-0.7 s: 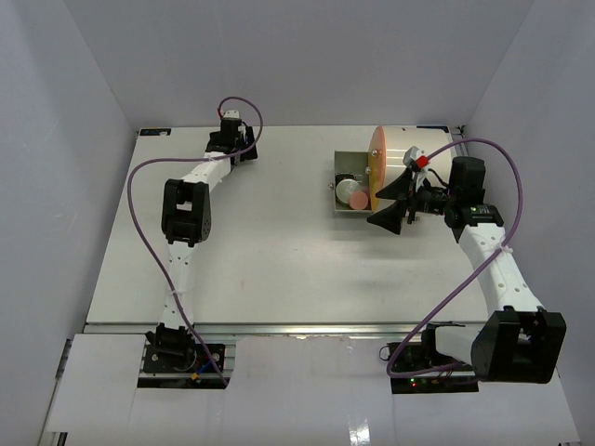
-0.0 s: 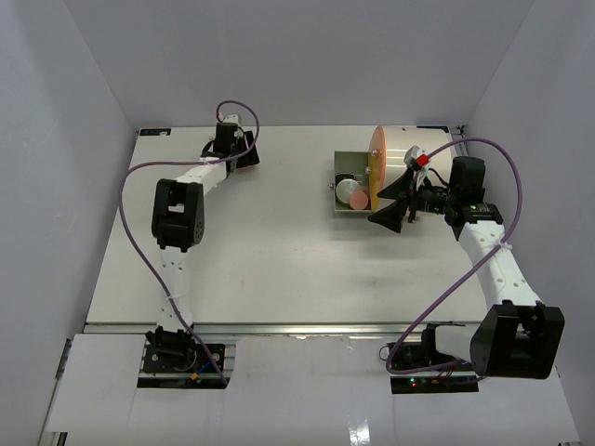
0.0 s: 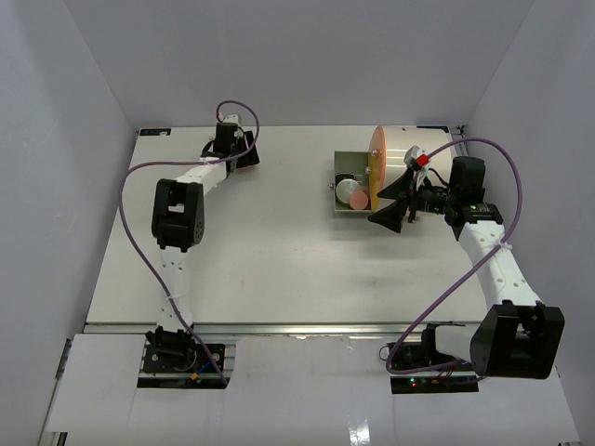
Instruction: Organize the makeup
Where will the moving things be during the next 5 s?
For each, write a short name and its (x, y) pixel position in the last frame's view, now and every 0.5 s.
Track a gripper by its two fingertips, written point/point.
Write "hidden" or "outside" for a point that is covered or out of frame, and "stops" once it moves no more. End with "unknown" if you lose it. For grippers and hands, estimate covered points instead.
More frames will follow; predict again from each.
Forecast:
gray organizer drawer: (353, 183) (353, 183) (353, 183) (353, 183) (353, 183) (353, 183) (357, 184) (372, 185) (391, 186) stops
robot's left gripper: (238, 161)/(258, 157) (331, 158)/(350, 164) (340, 150)/(359, 156) (339, 153)/(361, 160) (325, 150)/(348, 158) (225, 180)/(235, 179) (214, 200)/(227, 199) (214, 200)/(228, 199) (214, 200)/(228, 199) (214, 201)/(230, 199) (219, 201)/(247, 204)
robot's right gripper: (368, 215)/(378, 194) (376, 211)/(387, 190) (378, 211)/(390, 190) (379, 211)/(390, 189) (367, 223)/(375, 197) (303, 198)/(305, 195) (318, 203)/(328, 197) (343, 199)/(356, 193) (360, 192)/(373, 187) (344, 195)/(352, 190) (360, 182)/(387, 159)

